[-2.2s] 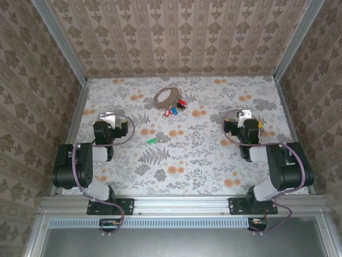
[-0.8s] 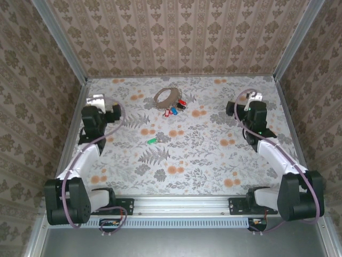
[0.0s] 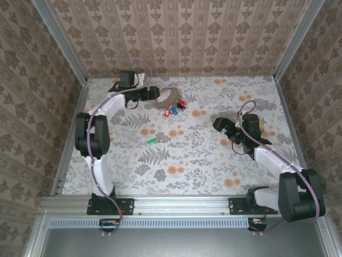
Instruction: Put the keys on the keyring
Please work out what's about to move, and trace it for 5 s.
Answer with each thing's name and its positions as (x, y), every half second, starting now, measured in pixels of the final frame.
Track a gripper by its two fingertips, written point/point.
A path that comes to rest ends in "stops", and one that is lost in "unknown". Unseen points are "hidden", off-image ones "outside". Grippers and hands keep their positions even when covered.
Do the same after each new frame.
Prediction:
metal keyring plate with tagged keys: (169, 100) (169, 100) (169, 100) (169, 100) (170, 100) (177, 112) (191, 131) stops
robot's left gripper: (146, 95)/(158, 94) (154, 91)/(165, 89) (160, 93)/(171, 90) (164, 96)/(174, 93) (167, 101)/(177, 99) (175, 114)/(185, 112) (188, 133)/(198, 131) (175, 124)/(185, 121) (178, 128)/(187, 125) (181, 130)/(190, 128) (177, 129)/(188, 127)
robot's right gripper: (215, 123)/(226, 131) (204, 125)/(216, 133) (197, 126)/(209, 134) (197, 126)/(209, 134) (198, 124)/(210, 132) (203, 124)/(216, 133) (211, 129)/(222, 137) (203, 130)/(212, 136) stops

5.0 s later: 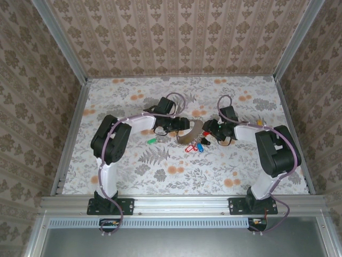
metal keyring plate with tagged keys: (191, 133) (191, 133) (191, 133) (192, 132) (194, 132) (194, 130) (194, 126) (190, 120) (185, 114) (182, 109) (185, 111)
robot's left gripper: (177, 129)/(188, 127) (173, 128)/(184, 127) (174, 129)/(184, 127) (178, 131)/(187, 130) (179, 131)/(187, 130) (180, 131)/(188, 130) (173, 124)/(184, 122) (182, 112)/(185, 110) (179, 103)/(179, 103) (173, 97)/(173, 97) (177, 100)/(178, 100)
robot's right gripper: (204, 129)/(210, 134) (202, 132)/(208, 137) (201, 119)/(208, 123) (200, 123)/(206, 126) (202, 123)/(205, 125) (198, 123)/(200, 124) (198, 115)/(199, 115) (195, 109)/(196, 110) (200, 103)/(204, 105) (216, 109)/(226, 106) (189, 136)/(193, 131)

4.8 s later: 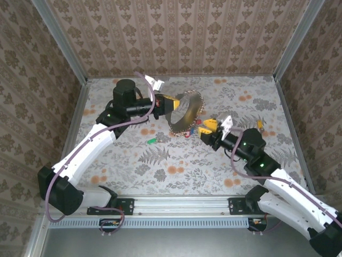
metal keyring plate with tagged keys: (186, 112) (184, 108) (183, 107) (182, 107) (182, 107) (183, 107) (183, 107) (182, 105) stops
robot's left gripper: (178, 102)/(178, 102) (176, 99)/(176, 99) (174, 98)/(174, 98) (174, 97)/(174, 97) (174, 97)/(174, 97) (174, 98)/(174, 98) (174, 98)/(174, 98) (173, 96)/(174, 96) stops
robot's right gripper: (199, 127)/(204, 122) (182, 135)/(186, 131) (185, 129)/(189, 126) (184, 130)/(185, 129) (181, 130)/(184, 127) (181, 130)/(184, 127) (183, 136)/(185, 132) (183, 133)/(186, 129) (178, 129)/(181, 125) (180, 126)/(183, 122) (179, 125)/(182, 122)

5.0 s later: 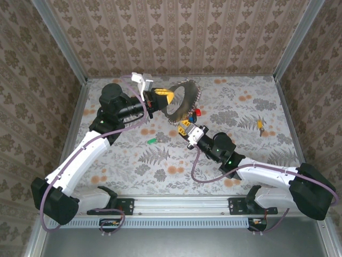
robot's right gripper: (179, 125)/(182, 122) (180, 122)/(182, 120) (180, 122)/(181, 121) (181, 121)/(181, 121) (179, 126)/(181, 124) (188, 127)/(190, 124) (187, 129)/(189, 126) (186, 131)/(188, 128) (181, 130)/(183, 127) (176, 128)/(178, 125) (176, 126)/(180, 122)

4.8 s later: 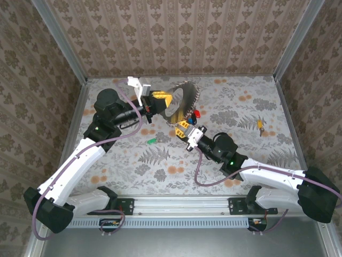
metal keyring plate with tagged keys: (181, 104) (181, 104) (181, 104) (182, 105) (182, 106) (182, 105) (181, 105) (180, 105) (178, 104) (176, 104) (177, 111)
robot's left gripper: (171, 96)/(171, 96) (171, 96)/(171, 96) (171, 96)/(171, 96) (172, 97)/(172, 97) (172, 98)/(172, 98) (172, 98)/(172, 98) (171, 97)/(171, 97) (172, 97)/(172, 97) (170, 97)/(170, 97) (166, 96)/(167, 96) (163, 106)/(164, 105)
robot's right gripper: (176, 127)/(178, 123) (176, 127)/(180, 121) (178, 125)/(181, 121) (179, 126)/(182, 122) (180, 125)/(181, 123) (180, 124)/(181, 123) (180, 124)/(181, 122) (180, 123)/(180, 122) (180, 123)/(181, 122) (181, 123)/(181, 123) (188, 125)/(189, 125)

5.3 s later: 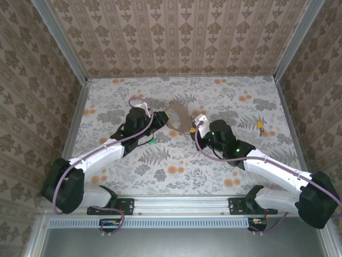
metal keyring plate with tagged keys: (179, 118) (181, 127) (180, 134) (177, 137) (178, 135) (176, 137) (175, 140) (178, 140) (181, 142) (181, 148) (181, 150)
robot's left gripper: (166, 116)/(167, 115) (165, 131)/(169, 128) (159, 126)/(165, 124) (143, 124)/(152, 125) (164, 120)/(168, 125) (170, 128)/(173, 131) (169, 140)/(171, 141) (169, 131)/(172, 133) (172, 118)/(175, 123) (179, 124)/(181, 130) (186, 134)/(186, 141)
robot's right gripper: (191, 130)/(191, 130) (194, 135)/(194, 135) (191, 135)/(191, 135) (184, 149)/(184, 148) (191, 136)/(191, 136) (187, 140)/(188, 140) (180, 153)/(180, 153) (187, 143)/(187, 142) (188, 134)/(189, 134) (191, 140)/(191, 139) (191, 140)/(191, 140)

